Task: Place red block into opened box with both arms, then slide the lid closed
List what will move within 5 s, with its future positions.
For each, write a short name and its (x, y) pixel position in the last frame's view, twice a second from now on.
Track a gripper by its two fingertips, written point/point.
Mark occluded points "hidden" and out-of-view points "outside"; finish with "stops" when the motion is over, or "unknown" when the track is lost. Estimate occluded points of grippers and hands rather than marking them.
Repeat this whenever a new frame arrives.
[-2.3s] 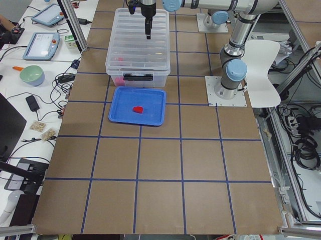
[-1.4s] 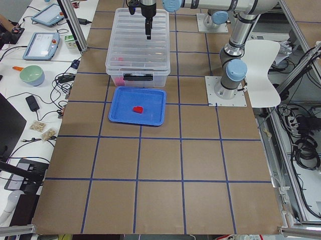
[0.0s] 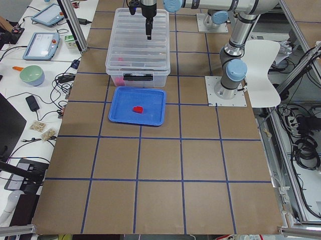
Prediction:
red block: (138, 109) (138, 109) (138, 109) (138, 109) (138, 109) (138, 109) (138, 109) (138, 109) (137, 100) (137, 90) (140, 77)
clear ribbed box lid: (140, 37) (140, 36) (140, 34) (140, 31) (140, 28) (140, 25) (140, 23) (140, 20) (140, 19) stops
robot's left gripper: (150, 40)/(151, 30) (147, 52)/(149, 42) (145, 80)/(149, 68) (143, 105)/(148, 93) (137, 116)/(142, 104) (136, 115)/(141, 104) (137, 116)/(141, 106) (138, 113)/(140, 109) (137, 108)/(139, 103) (137, 86)/(139, 82) (139, 61)/(141, 57)
robot's right gripper: (146, 12)/(147, 6) (146, 12)/(146, 5) (145, 10)/(146, 3) (145, 7)/(146, 0) (145, 5)/outside (145, 3)/outside (145, 1)/outside outside outside stops

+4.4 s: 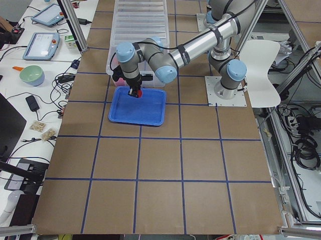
red block: (137, 93) (139, 81) (141, 68) (143, 61) (147, 65) (150, 70) hidden hidden hidden hidden hidden
robot's left gripper: (137, 94)/(139, 89) (139, 67)/(140, 62) (142, 59)/(143, 55) (146, 66)/(147, 63) (149, 68)/(150, 65) (152, 74)/(152, 70) (152, 76)/(153, 72) (147, 75)/(149, 66) (145, 64)/(147, 54) (146, 48)/(148, 38) (148, 44)/(150, 34)

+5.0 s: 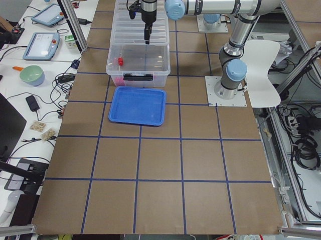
clear ribbed box lid: (140, 17) (140, 18) (140, 19) (140, 21) (140, 25) (140, 29) (140, 33) (139, 36) stops
robot's right gripper: outside outside outside outside (145, 1)/outside (145, 4)/outside (144, 8)/(146, 0) (144, 9)/(146, 1) (143, 2)/outside outside outside

